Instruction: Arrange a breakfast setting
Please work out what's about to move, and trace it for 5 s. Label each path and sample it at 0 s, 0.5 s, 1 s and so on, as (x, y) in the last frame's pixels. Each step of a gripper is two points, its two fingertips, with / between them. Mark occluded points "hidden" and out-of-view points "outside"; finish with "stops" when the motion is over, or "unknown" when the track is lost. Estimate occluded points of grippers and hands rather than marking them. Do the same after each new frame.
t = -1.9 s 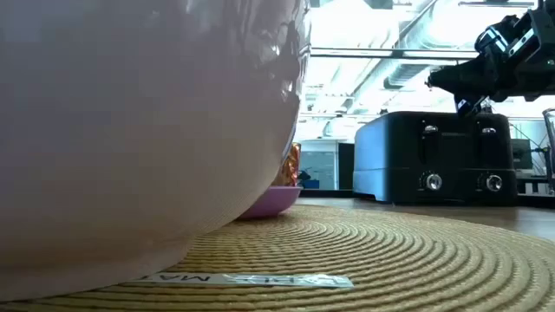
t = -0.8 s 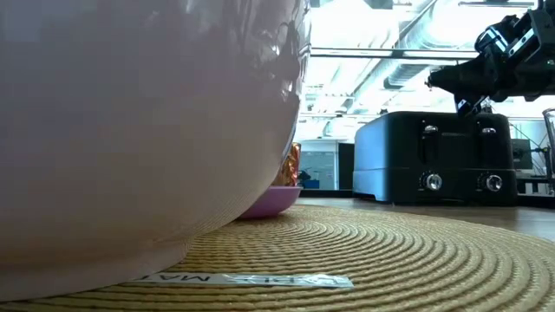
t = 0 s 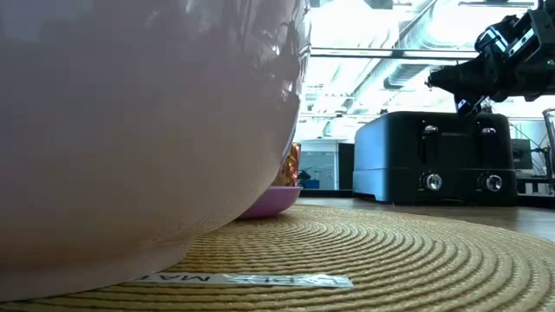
robot's left gripper: (143, 64)/(112, 41) (143, 64)/(112, 41) (143, 63)/(112, 40) (143, 62)/(112, 38) (145, 65)/(119, 40) (146, 52)/(122, 19) (146, 23)/outside (164, 29)/outside (166, 36)/outside (132, 89)/(132, 45) (132, 118)/(145, 89)

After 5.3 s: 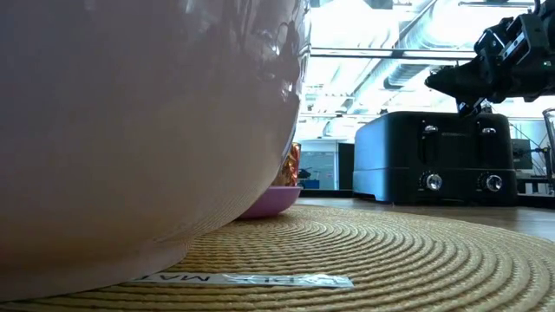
robot's left gripper: (133, 133)/(152, 112) (129, 149)/(155, 141) (129, 158)/(158, 155) (138, 159)/(168, 157) (142, 157)/(172, 157) (142, 164)/(174, 165) (154, 164)/(185, 166) (155, 163)/(178, 165) (158, 162)/(174, 164) (161, 162)/(177, 163) (165, 151)/(180, 153)

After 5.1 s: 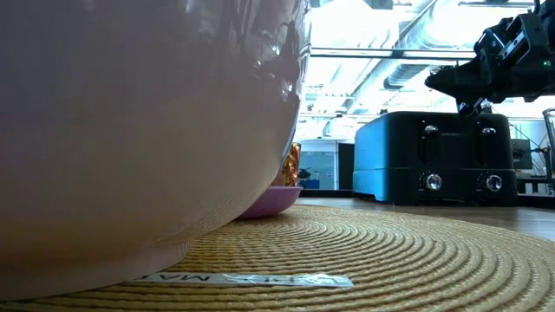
robot's left gripper: (165, 145)/(180, 147) (157, 116)/(170, 118) (163, 84)/(172, 83) (162, 61)/(168, 62) (151, 35)/(151, 36) (147, 18)/(140, 19) (143, 23)/(131, 29) (144, 15)/(129, 27) (139, 3)/(125, 19) outside/(120, 15) outside/(123, 12)

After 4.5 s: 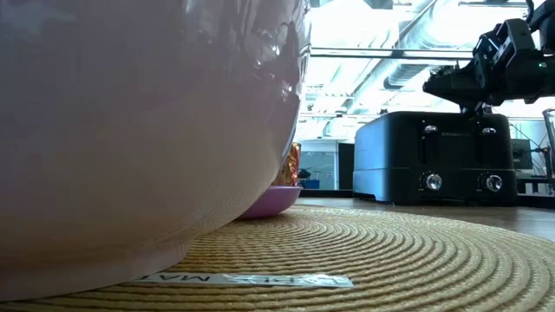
robot's left gripper: outside/(120, 15) outside/(123, 12) outside/(130, 13) outside/(128, 9) outside outside outside outside outside outside outside

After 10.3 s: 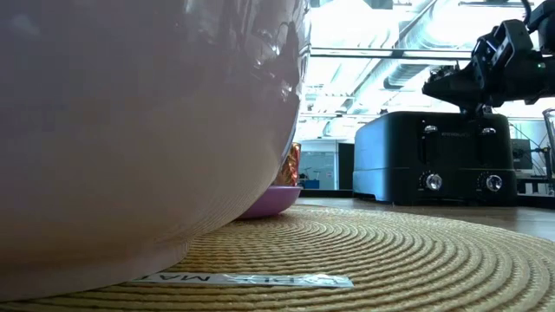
robot's left gripper: outside (145, 2)/outside (157, 30)/(168, 29) (171, 65)/(183, 66) (152, 91)/(166, 91) (122, 121)/(136, 122) (114, 120)/(125, 121) (102, 128)/(114, 129) (103, 139)/(114, 139) (102, 141)/(114, 142) (110, 146)/(124, 147)

